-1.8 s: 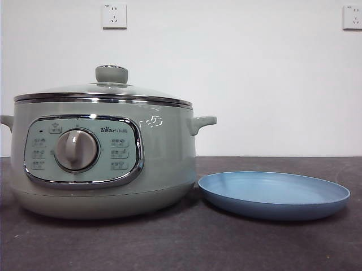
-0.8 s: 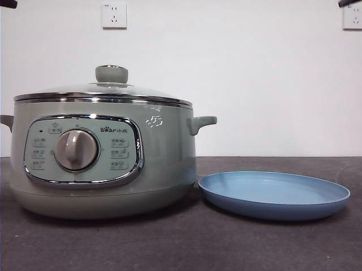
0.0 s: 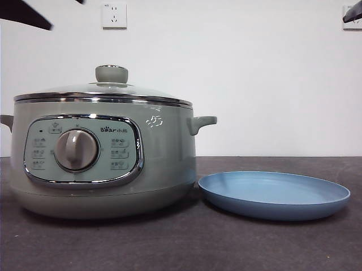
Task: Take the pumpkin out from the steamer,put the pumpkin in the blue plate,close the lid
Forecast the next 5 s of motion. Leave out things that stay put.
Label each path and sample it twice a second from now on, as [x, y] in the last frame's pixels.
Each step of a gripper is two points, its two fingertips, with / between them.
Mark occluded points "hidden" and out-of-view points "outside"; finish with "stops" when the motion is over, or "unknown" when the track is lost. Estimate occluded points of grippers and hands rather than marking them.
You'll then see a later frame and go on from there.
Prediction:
glass lid with knob: [105, 90] [105, 90] [105, 90] [104, 89] [89, 62] [67, 12] [43, 1] [21, 2] hidden hidden hidden
small orange pumpkin: hidden hidden hidden hidden hidden hidden hidden hidden hidden [254, 53] [285, 128]
left gripper: [51, 28]/[84, 2] [95, 60]/[128, 47] [101, 84]/[135, 78] [101, 80]/[128, 78] [85, 49]/[111, 46] outside outside outside outside outside outside
right gripper: [343, 19]/[344, 21] [346, 24]/[348, 27] [347, 25]/[349, 29] [342, 23]/[344, 26] [310, 15]/[311, 17] [231, 27]/[233, 30] [127, 66]/[160, 72] [85, 132]/[138, 138] [155, 74]/[204, 74] [230, 59]/[278, 49] [259, 135]/[310, 122]

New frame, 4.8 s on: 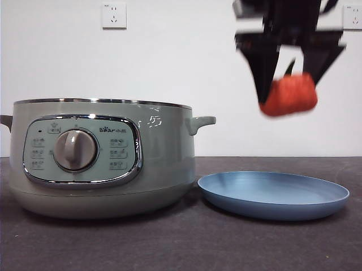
glass lid with knob: hidden [64, 2] [84, 0] [88, 16] [92, 58] [101, 79] [105, 88] [104, 90] stops
small orange pumpkin: [288, 94] [282, 169] [287, 178] [290, 181] stops
left gripper: outside outside outside outside [92, 54]/[119, 52] [100, 65]/[127, 64] [104, 78]/[131, 76] [101, 83]/[130, 80] [82, 53]/[107, 47] outside outside
right gripper: [262, 103]/[312, 86] [255, 174]/[307, 165] [256, 182]/[312, 172] [257, 143]/[318, 139] [267, 39]/[323, 52] [269, 14]/[324, 30] [269, 14]/[324, 30] [269, 14]/[324, 30] [277, 12]/[322, 27] [292, 0]/[321, 1] [330, 4]/[336, 9]

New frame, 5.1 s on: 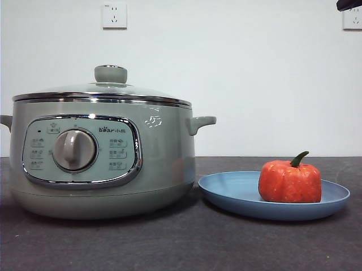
right gripper: [337, 5]/[339, 10] [338, 6]/[340, 11] [338, 7]/[341, 12] [338, 7]/[341, 13] [338, 8]/[341, 14] [340, 12]/[343, 17] [346, 19]/[349, 25] [354, 23]/[356, 27] outside outside outside

